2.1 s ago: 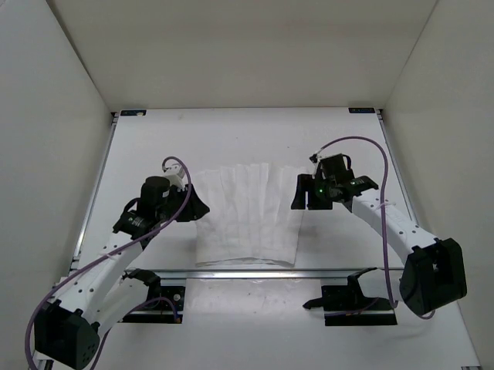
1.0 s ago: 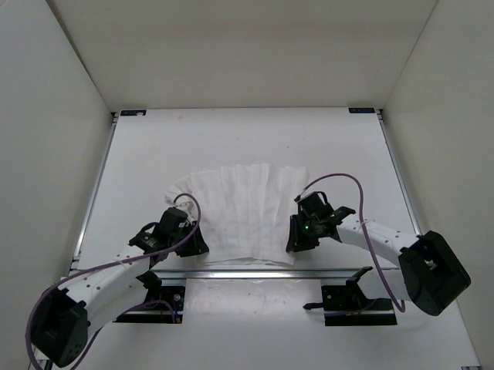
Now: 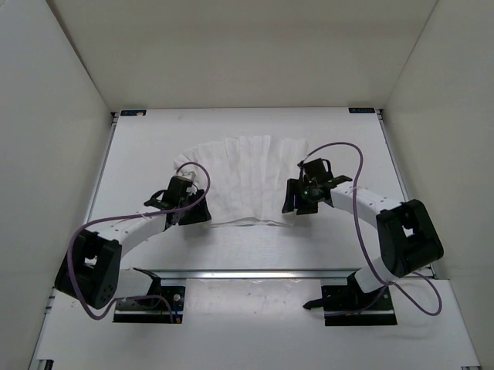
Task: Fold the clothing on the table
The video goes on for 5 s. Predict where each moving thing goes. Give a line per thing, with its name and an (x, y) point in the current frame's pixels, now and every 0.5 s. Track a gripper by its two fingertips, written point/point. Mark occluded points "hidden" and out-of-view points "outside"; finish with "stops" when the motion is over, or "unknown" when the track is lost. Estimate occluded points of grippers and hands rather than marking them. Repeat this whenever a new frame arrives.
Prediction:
white pleated skirt: (245, 180) (245, 180) (248, 168) (243, 175) (246, 147) (247, 167) (254, 201) (256, 206) (256, 196) (257, 190) (258, 185)
robot's left gripper: (196, 219)/(210, 217) (208, 218)/(208, 218) (205, 131)/(205, 131) (190, 128)/(190, 128) (195, 108)/(195, 108) (207, 221)/(207, 221) (206, 230)/(206, 230) (204, 244)/(204, 244) (206, 198)/(206, 198) (195, 154)/(203, 145) (206, 189)/(215, 183)
robot's right gripper: (283, 211)/(296, 212) (288, 220)/(290, 221) (291, 141)/(293, 141) (297, 127)/(299, 127) (297, 104)/(299, 104) (294, 210)/(295, 211) (301, 237)/(303, 237) (306, 252)/(308, 253) (305, 205)/(306, 206) (309, 144)/(319, 153) (309, 184)/(317, 188)

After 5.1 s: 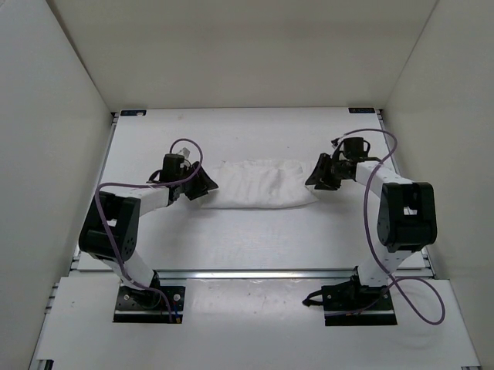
white pleated skirt: (259, 184) (258, 186) (257, 190) (257, 191) (262, 191) (266, 191) (262, 189) (254, 187) (248, 186) (244, 186) (242, 186)
robot's left gripper: (207, 191)/(216, 186) (212, 196)/(212, 196) (201, 201)/(209, 197) (195, 204)/(206, 199) (194, 217)/(205, 212) (204, 212)/(204, 212) (221, 210)/(221, 210) (224, 209)/(224, 209) (224, 209)/(224, 209) (210, 211)/(216, 207) (211, 204)/(216, 201)
robot's right gripper: (306, 183)/(314, 187) (301, 193)/(303, 193) (298, 193)/(306, 197) (309, 192)/(327, 199) (306, 202)/(318, 212) (316, 209)/(317, 210) (302, 176)/(304, 176) (239, 191)/(241, 190) (226, 208)/(228, 208) (230, 191)/(236, 189) (253, 207)/(255, 208)

